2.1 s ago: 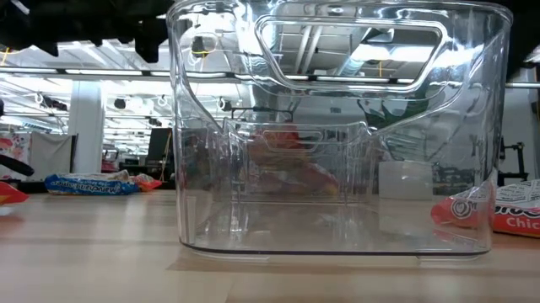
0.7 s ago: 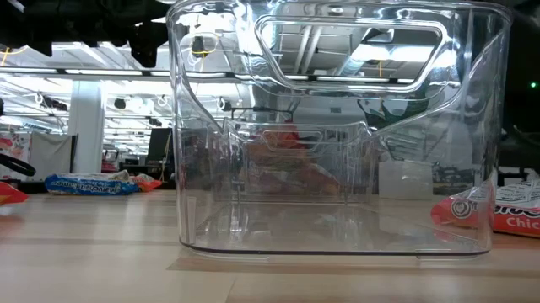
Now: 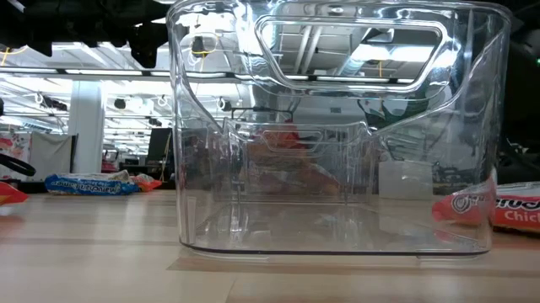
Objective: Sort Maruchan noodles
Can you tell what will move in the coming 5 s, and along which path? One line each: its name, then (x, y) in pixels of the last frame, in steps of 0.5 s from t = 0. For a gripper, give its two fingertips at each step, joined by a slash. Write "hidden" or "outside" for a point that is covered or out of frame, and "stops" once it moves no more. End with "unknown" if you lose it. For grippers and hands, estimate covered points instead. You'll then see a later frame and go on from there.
blue soy sauce ramen packet: hidden hidden hidden (323, 74) (324, 129) (309, 171) (302, 184) stops
robot's left gripper: (183, 28)/(174, 12) (183, 27)/(174, 11) (183, 26)/(174, 10) (183, 26)/(174, 10) (183, 23)/(174, 6) (183, 22)/(174, 5) (183, 22)/(174, 5) (184, 23)/(174, 6) (184, 24)/(174, 7) (180, 22)/(169, 5) (183, 76)/(184, 69)
robot's right gripper: outside outside (383, 1)/(383, 1) (289, 37)/(289, 37) (305, 97)/(305, 97) (307, 111)/(311, 112) (315, 80)/(320, 83) (316, 76)/(321, 80) (338, 86)/(343, 88) (395, 85)/(400, 87) (395, 53)/(397, 59)

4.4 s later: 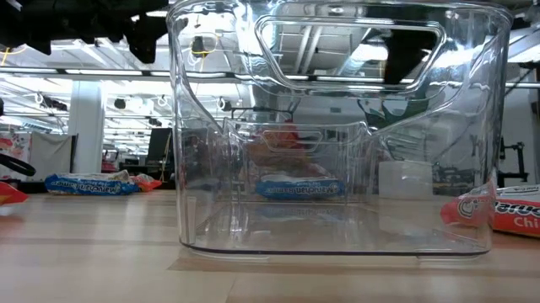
blue soy sauce ramen packet: (92, 183) (92, 183) (92, 183) (94, 183) (99, 181) (104, 178) (154, 132) (230, 117) (277, 163) (282, 163) (282, 163)
robot's left gripper: (180, 21)/(169, 4) (186, 56)/(184, 46) (139, 133)/(145, 136) (122, 163)/(125, 173) (113, 177)/(116, 188) (110, 178)/(110, 178) (155, 101)/(155, 101) (236, 53)/(236, 53) (245, 88)/(244, 88) (217, 29)/(217, 23) (123, 76)/(100, 52)
robot's right gripper: (383, 89)/(387, 90) (397, 52)/(400, 59) (385, 70)/(388, 76) stops

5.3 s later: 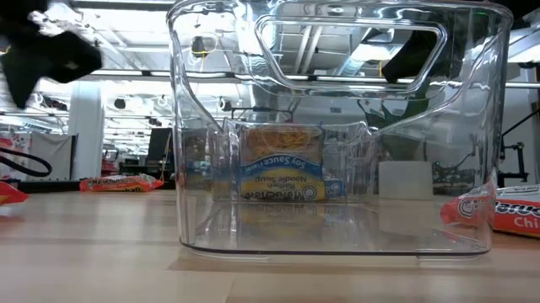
orange chicken ramen packet: (0, 193) (0, 197) (14, 196) (38, 191) (46, 190) (46, 190) (46, 190) (45, 190) (45, 185) (46, 178) (79, 130)
robot's left gripper: (14, 105)/outside outside outside (23, 85)/(23, 85) (60, 63)/(54, 63) outside outside outside outside outside (67, 66)/(67, 66)

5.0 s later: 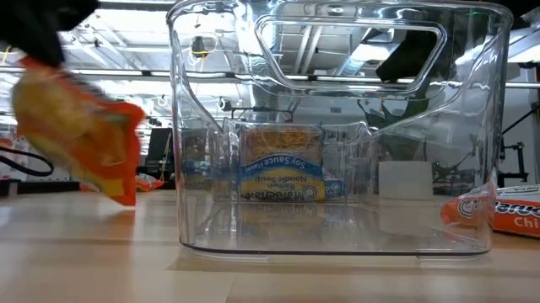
orange chicken ramen packet: (79, 130) (110, 187) (103, 189) (103, 189) (107, 186) (118, 179) (154, 57) (255, 5) (295, 24) (310, 55) (323, 98)
robot's left gripper: (67, 66)/(67, 66) (146, 1)/(146, 1) outside (112, 102)/(77, 99) (98, 175)/(54, 196) (89, 181)/(88, 182) (135, 16)/(135, 16) outside outside (296, 29)/(296, 29) (303, 60)/(303, 60)

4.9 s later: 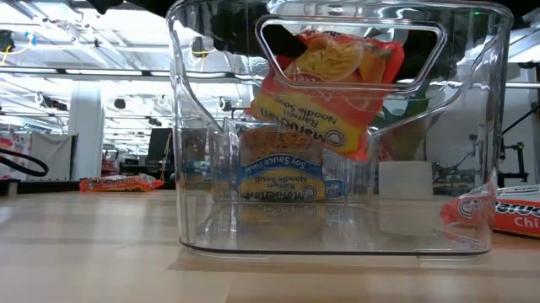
orange chicken ramen packet: (324, 93) (318, 120) (322, 137) (325, 155) (327, 166) stops
orange chicken ramen packet: (121, 183) (121, 183) (121, 183) (121, 183) (121, 183) (121, 183) (121, 183) (121, 183) (123, 183) (155, 135) (186, 86)
robot's left gripper: (305, 52)/(305, 52) (302, 54)/(310, 54) (282, 26)/(285, 14) (291, 39)/(297, 23) (244, 38)/(244, 28) (192, 53)/(202, 52) (150, 149)/(164, 154) (134, 174)/(146, 185) (133, 186)/(134, 188) (145, 132)/(145, 132) (166, 79)/(166, 79)

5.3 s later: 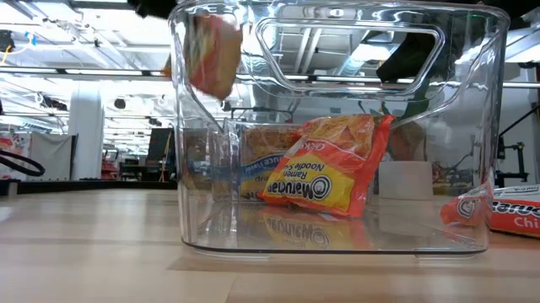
orange chicken ramen packet: (205, 56) (248, 12) (281, 55) (305, 137) (316, 154) (315, 167) stops
robot's left gripper: (197, 26)/(197, 26) outside outside (302, 11)/(297, 5) outside outside outside outside outside outside outside
robot's right gripper: (376, 73)/(379, 78) (377, 74)/(380, 79) (377, 74)/(380, 79) (377, 74)/(380, 79) (377, 75)/(381, 80) (377, 73)/(379, 78) (468, 65)/(469, 79) (524, 125)/(526, 135) outside (518, 188)/outside outside

